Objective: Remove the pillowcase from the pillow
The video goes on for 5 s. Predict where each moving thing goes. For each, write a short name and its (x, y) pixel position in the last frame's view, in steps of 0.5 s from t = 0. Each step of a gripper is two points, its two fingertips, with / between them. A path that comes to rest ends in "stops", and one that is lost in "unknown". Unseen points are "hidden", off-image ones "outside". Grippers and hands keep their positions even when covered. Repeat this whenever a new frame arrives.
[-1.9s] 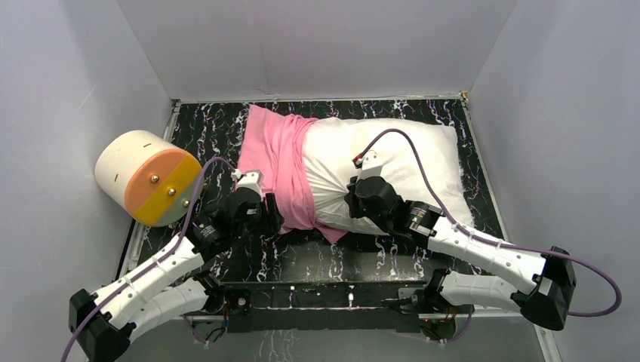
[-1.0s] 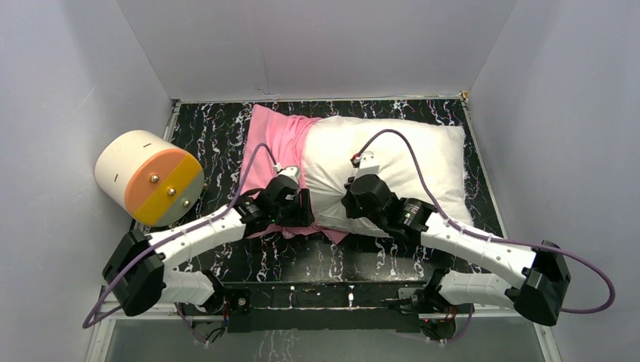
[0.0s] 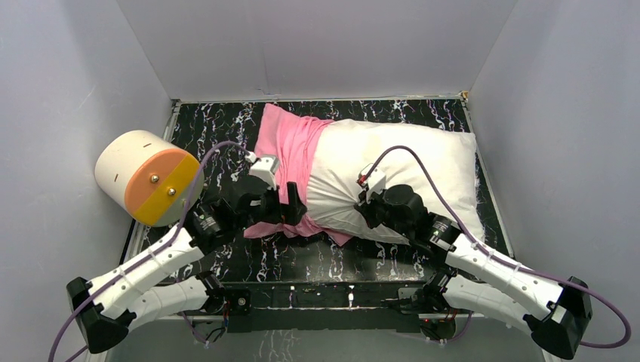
pink pillowcase: (286, 174) (286, 175) (283, 175) (280, 180) (282, 189) stops
robot's left gripper: (277, 203)/(306, 208) (234, 206)/(266, 200) (253, 225)/(275, 212) (260, 226)/(262, 225) (243, 223)/(245, 222) (230, 229)/(242, 217) (218, 183)/(247, 171) (238, 151)/(260, 138) (265, 144)/(269, 136) (254, 135)/(254, 134) (232, 120)/(257, 112)
robot's right gripper: (355, 204)/(355, 204) (353, 207)/(353, 207) (353, 205)/(353, 205) (344, 203)/(344, 203) (358, 201)/(358, 201) (358, 204)/(365, 188) (336, 158)/(354, 153) (338, 167)/(351, 165) stops

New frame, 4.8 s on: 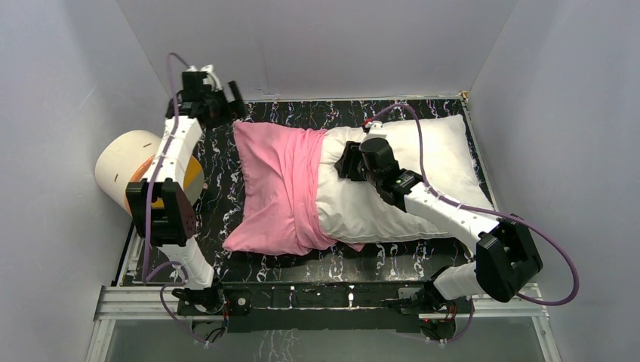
white pillow: (378, 183) (377, 184) (372, 184) (367, 183) (365, 183) (364, 182) (365, 177) (367, 172) (369, 166) (370, 161) (372, 160)
pink pillowcase: (280, 191) (279, 195) (273, 200) (266, 205) (267, 208) (268, 211) (269, 207) (271, 200) (272, 194) (273, 187) (275, 182)
robot's left gripper: (227, 122)/(251, 113) (296, 131)/(312, 132) (272, 138)/(274, 138) (270, 131)/(294, 131) (296, 153)/(298, 153) (278, 145)/(279, 145) (263, 127)/(287, 127) (254, 185)/(278, 189) (260, 216)/(280, 216) (265, 207)/(287, 204) (293, 216)/(322, 219)
robot's right gripper: (336, 166)/(349, 167) (336, 166)/(349, 167) (336, 169)/(343, 170) (329, 168)/(343, 169) (334, 146)/(362, 140) (353, 151)/(361, 151) (351, 152)/(373, 147) (334, 239)/(341, 210) (335, 199)/(335, 199) (332, 180)/(332, 180) (336, 186)/(336, 186)

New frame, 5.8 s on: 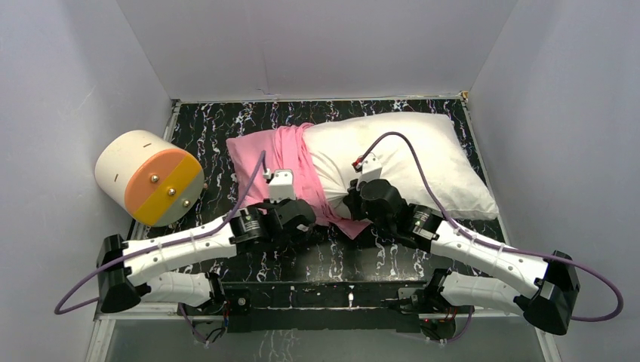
white pillow: (378, 170) (375, 173) (374, 174) (378, 174) (386, 175) (389, 175) (389, 175) (390, 174) (398, 168) stops
pink pillowcase: (280, 178) (279, 179) (278, 179) (282, 179) (289, 180) (291, 182) (291, 183) (290, 182) (281, 175) (289, 186) (292, 181)
robot's left gripper: (291, 215)/(293, 215) (263, 211)/(293, 213) (286, 213)/(317, 215) (300, 199)/(302, 199) (274, 203)/(305, 207) (237, 204)/(266, 194) (230, 225)/(255, 208) (243, 239)/(263, 220) (229, 190)/(230, 189) (194, 189)/(223, 174) (253, 185)/(276, 173)
robot's right gripper: (347, 197)/(347, 197) (339, 199)/(339, 199) (333, 197)/(333, 197) (337, 193)/(337, 193) (351, 199)/(351, 199) (355, 202)/(355, 202) (354, 203)/(354, 203) (354, 203)/(354, 203) (362, 197)/(362, 197) (373, 193)/(373, 193) (364, 200)/(364, 200)

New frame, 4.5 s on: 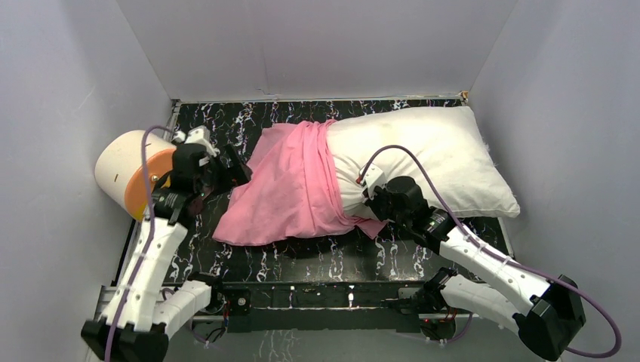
robot's left gripper: (222, 181)/(251, 170) (277, 185)/(292, 169) (292, 165)/(293, 164) (236, 148)/(237, 148) (210, 169)/(222, 167) (248, 136)/(271, 128) (270, 145)/(276, 142) (262, 127)/(263, 127) (252, 123)/(272, 110) (260, 144)/(277, 126) (263, 142)/(265, 141)
robot's right gripper: (367, 198)/(367, 198) (364, 201)/(364, 201) (367, 199)/(367, 199) (371, 195)/(371, 195) (371, 195)/(371, 195) (366, 200)/(366, 200) (365, 200)/(365, 200) (340, 147)/(366, 131) (344, 145)/(356, 141) (344, 148)/(356, 144) (350, 145)/(360, 144)

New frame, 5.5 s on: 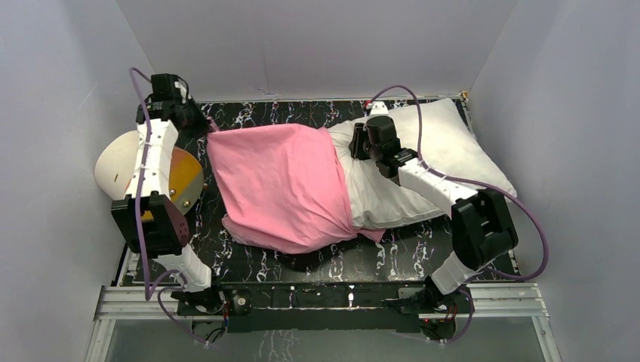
white pillow: (404, 171) (403, 170) (402, 170) (402, 170) (396, 170) (403, 172) (404, 171) (404, 171) (399, 166) (394, 160) (390, 155)
pink pillowcase: (283, 188) (282, 193) (282, 198) (285, 199) (286, 202) (290, 206) (291, 209) (292, 210) (284, 199) (274, 186) (267, 174)
robot's left gripper: (212, 131)/(213, 130) (197, 147)/(217, 132) (250, 154)/(269, 135) (270, 151)/(271, 150) (243, 143)/(244, 142) (223, 142)/(224, 141) (262, 164)/(280, 160) (270, 234)/(289, 231) (277, 265)/(299, 256) (287, 263)/(308, 250) (274, 247)/(295, 231)
robot's right gripper: (353, 147)/(360, 147) (350, 149)/(357, 148) (349, 149)/(357, 149) (351, 148)/(358, 148) (360, 143)/(366, 143) (360, 143)/(376, 142) (333, 192)/(343, 185) (328, 175)/(339, 171) (385, 191)/(407, 200) (369, 197)/(371, 200) (358, 180)/(358, 180)

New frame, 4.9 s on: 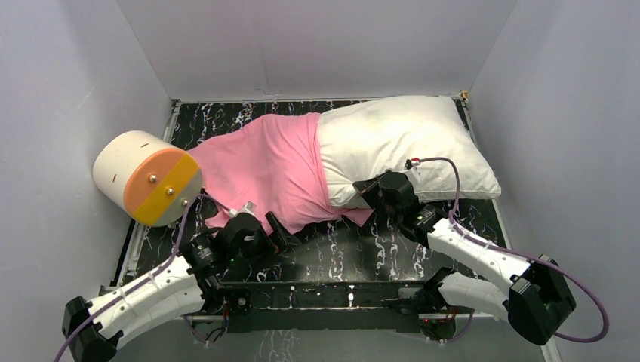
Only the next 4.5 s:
white pillow: (389, 155) (394, 151) (399, 147) (403, 143) (406, 144) (408, 145) (408, 146) (407, 149) stops
pink pillowcase: (266, 174) (271, 172) (277, 171) (282, 169) (284, 173) (286, 178) (285, 177) (284, 174) (283, 185) (283, 185)
robot's left gripper: (281, 258)/(300, 242) (276, 232)/(302, 227) (287, 228)/(300, 232) (287, 214)/(289, 214) (260, 217)/(262, 217) (284, 208)/(312, 215) (300, 218)/(315, 226) (275, 213)/(277, 213) (260, 217)/(266, 217) (287, 214)/(314, 226)
robot's right gripper: (356, 183)/(356, 183) (364, 179)/(364, 179) (367, 169)/(367, 169) (381, 163)/(381, 163) (389, 161)/(389, 161) (390, 175)/(390, 175) (389, 174)/(389, 174) (389, 173)/(389, 173) (388, 180)/(388, 180) (388, 184)/(388, 184)

